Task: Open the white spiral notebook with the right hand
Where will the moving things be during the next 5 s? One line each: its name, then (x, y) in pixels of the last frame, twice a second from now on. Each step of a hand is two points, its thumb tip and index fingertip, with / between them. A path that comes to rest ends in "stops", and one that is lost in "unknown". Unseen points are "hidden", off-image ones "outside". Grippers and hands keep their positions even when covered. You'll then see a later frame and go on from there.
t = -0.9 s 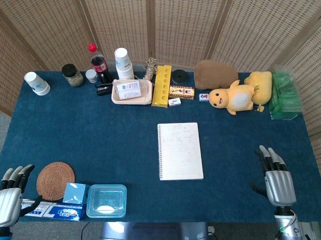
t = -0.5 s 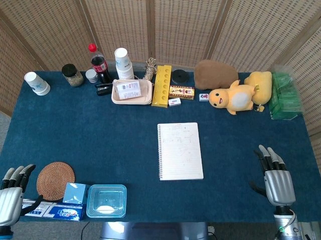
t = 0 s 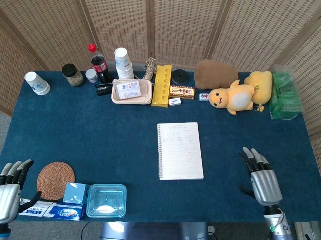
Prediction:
white spiral notebook: (180, 151) (180, 151) (180, 151) (180, 151) (180, 151) (180, 151) (176, 148) (174, 145) (173, 143) (172, 144) (159, 147)
left hand: (40, 191)/(33, 161) (45, 187)/(39, 156) (45, 184)/(39, 154) (45, 183)/(38, 153) (43, 184)/(36, 154) (42, 185)/(34, 155) (41, 185)/(33, 155) (41, 186)/(32, 156) (40, 187)/(30, 157) (39, 188)/(29, 158) (34, 191)/(23, 161)
right hand: (239, 185)/(239, 153) (216, 186)/(211, 155) (208, 184)/(201, 154) (204, 183)/(197, 155) (202, 182)/(194, 155) (200, 181)/(192, 153) (196, 175)/(192, 148) (195, 170)/(196, 138) (184, 165)/(187, 131) (164, 165)/(167, 131) (143, 180)/(141, 143)

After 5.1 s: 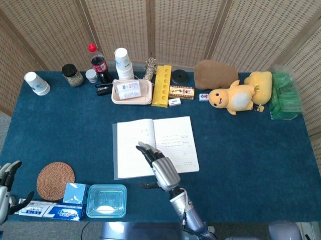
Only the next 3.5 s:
left hand: (33, 191)/(22, 162) (33, 191)/(22, 162) (38, 191)/(29, 161) (44, 189)/(36, 158) (46, 188)/(40, 158) (40, 191)/(32, 161) stops
right hand: (139, 183)/(136, 146) (150, 175)/(151, 140) (194, 168)/(198, 132) (218, 166)/(222, 133) (222, 166)/(224, 134) (231, 169)/(230, 139) (238, 172)/(237, 142) (244, 175)/(243, 145)

